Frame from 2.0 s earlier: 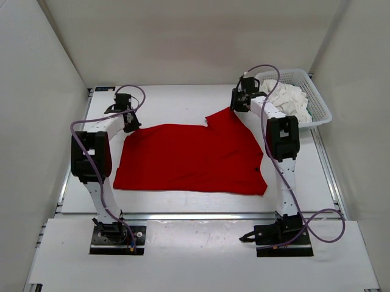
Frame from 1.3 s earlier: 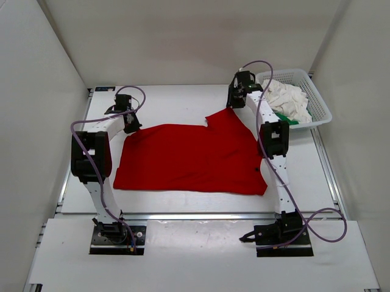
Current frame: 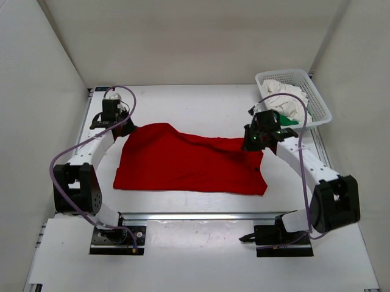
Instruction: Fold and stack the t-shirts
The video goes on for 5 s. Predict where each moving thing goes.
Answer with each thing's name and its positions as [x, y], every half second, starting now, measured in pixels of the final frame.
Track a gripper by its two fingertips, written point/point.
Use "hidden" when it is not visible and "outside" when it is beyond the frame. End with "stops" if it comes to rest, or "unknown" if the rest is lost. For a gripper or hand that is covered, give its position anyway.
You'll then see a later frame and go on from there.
robot's left gripper: [135, 128]/[135, 128] [128, 138]/[128, 138] [123, 153]/[123, 153] [131, 141]/[137, 138] [142, 159]/[146, 156] [129, 163]/[133, 158] [125, 167]/[129, 164] [122, 179]/[125, 174] [126, 172]/[126, 172] [118, 155]/[118, 155] [113, 170]/[118, 163]
robot's right gripper: [242, 148]/[244, 148] [250, 164]/[252, 164] [249, 183]/[251, 184] [239, 171]/[241, 171] [220, 158]/[228, 158] [220, 170]/[222, 170] [214, 182]/[219, 182] [220, 176]/[225, 176] [230, 174]/[235, 174] [252, 160]/[257, 163] [243, 171]/[246, 173]

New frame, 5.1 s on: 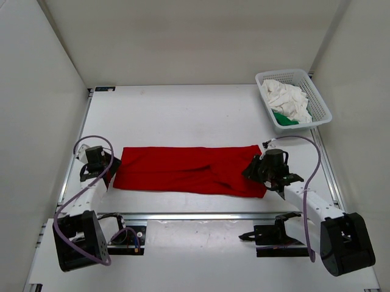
red t-shirt: [192, 170] [188, 160] [185, 151] [184, 150] [180, 142] [177, 136] [177, 136] [181, 138] [193, 141] [200, 142] [200, 142]
robot's left gripper: [112, 169]/[118, 161] [152, 152]/[155, 151] [160, 163]/[162, 162] [168, 163]/[170, 163] [168, 156]/[171, 155] [166, 157]/[169, 156] [165, 156]/[168, 155] [161, 137]/[165, 136] [169, 172]/[175, 171] [173, 195]/[182, 194] [182, 192]/[184, 191]
robot's right gripper: [242, 173]/[245, 174] [226, 156]/[228, 156] [203, 102]/[205, 102] [230, 143]/[231, 143] [214, 113]/[216, 113] [210, 94]/[214, 93] [195, 175]/[202, 174] [167, 173]/[169, 173] [221, 169]/[226, 171] [227, 191]/[233, 193] [225, 194]/[228, 195]

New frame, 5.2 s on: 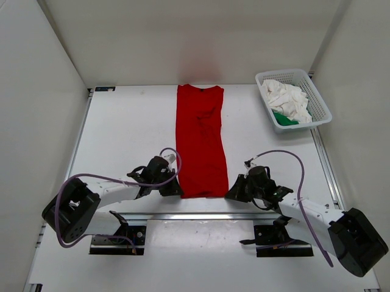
red t-shirt: [200, 142] [200, 138] [200, 134] [200, 130] [200, 130] [200, 130] [197, 134] [197, 134] [197, 145] [198, 152] [200, 135]
robot's left gripper: [183, 193]/[183, 193] [172, 202]/[172, 202] [175, 156]/[175, 156] [177, 136]/[177, 136] [171, 137]/[174, 135] [178, 161]/[180, 160] [169, 165]/[174, 162] [171, 168]/[174, 166] [170, 179]/[170, 179] [171, 158]/[171, 158] [176, 119]/[176, 119]
robot's right gripper: [225, 196]/[226, 196] [225, 210]/[226, 210] [227, 150]/[229, 151] [224, 134]/[225, 134] [220, 130]/[222, 130] [207, 153]/[209, 153] [218, 164]/[223, 164] [218, 169]/[222, 170] [218, 183]/[219, 183] [220, 161]/[221, 161] [221, 116]/[222, 117]

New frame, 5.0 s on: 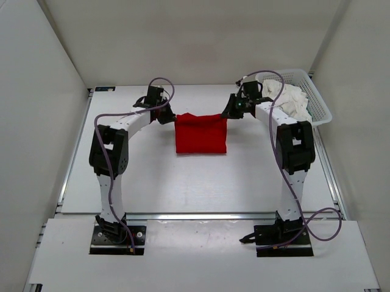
red t-shirt: [200, 134] [200, 131] [198, 127] [191, 124] [123, 112] [117, 108] [115, 103] stops
robot's left gripper: [176, 119]/[176, 119] [170, 109]/[177, 104] [179, 132]/[183, 130] [172, 123]/[172, 123] [118, 124]/[121, 114] [119, 122]/[120, 116] [114, 122]/[116, 113] [122, 114]/[122, 113] [195, 150]/[201, 151] [197, 177]/[203, 178] [197, 178]/[203, 179]
robot's right gripper: [221, 116]/[222, 117] [220, 105]/[224, 106] [217, 127]/[222, 128] [220, 153]/[225, 153] [214, 167]/[219, 167] [216, 170]/[221, 170] [219, 170]/[224, 170] [222, 158]/[223, 158] [265, 113]/[267, 113] [283, 100]/[293, 105] [287, 100]/[288, 100]

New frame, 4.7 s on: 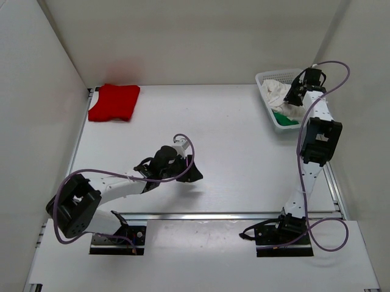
white t-shirt: [287, 100] [285, 95] [266, 87] [213, 153] [215, 165] [209, 155] [199, 150] [189, 155] [188, 152] [199, 137] [205, 135]
robot's left gripper: [196, 175]/[203, 176] [196, 176]/[203, 176] [176, 147]/[181, 145] [162, 149]/[168, 146] [173, 168]/[183, 165] [183, 163]/[183, 163] [162, 118]/[162, 118] [158, 145]/[158, 145] [141, 98]/[141, 98] [149, 101]/[149, 101] [157, 96]/[163, 95]
robot's right gripper: [285, 100]/[289, 102] [295, 79]/[296, 80] [246, 25]/[248, 24] [244, 88]/[245, 88] [260, 117]/[261, 117] [257, 123]/[258, 123] [259, 93]/[260, 93] [250, 127]/[252, 127] [237, 123]/[238, 122] [263, 97]/[264, 98] [239, 74]/[244, 75]

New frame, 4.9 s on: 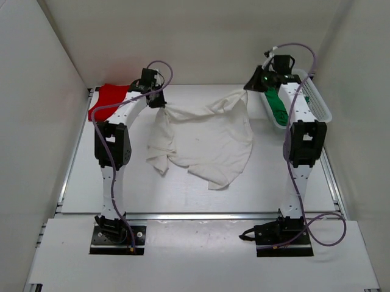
white t-shirt: [204, 137] [207, 131] [207, 131] [207, 131] [207, 131] [207, 132] [206, 133] [205, 131] stops
robot's left gripper: [163, 105]/[163, 105] [151, 138]/[156, 136] [155, 156]/[163, 152] [167, 151]/[167, 151] [161, 137]/[161, 137] [144, 156]/[145, 154] [139, 156]/[145, 150] [147, 148]/[147, 148] [133, 132]/[135, 130] [134, 148]/[138, 144] [131, 160]/[138, 154]
robot's right gripper: [244, 88]/[246, 88] [240, 112]/[242, 112] [239, 167]/[247, 169] [241, 163]/[245, 165] [239, 153]/[243, 155] [249, 149]/[250, 150] [250, 146]/[255, 148] [247, 160]/[250, 162] [248, 156]/[252, 158] [242, 154]/[244, 154] [243, 152]/[246, 153]

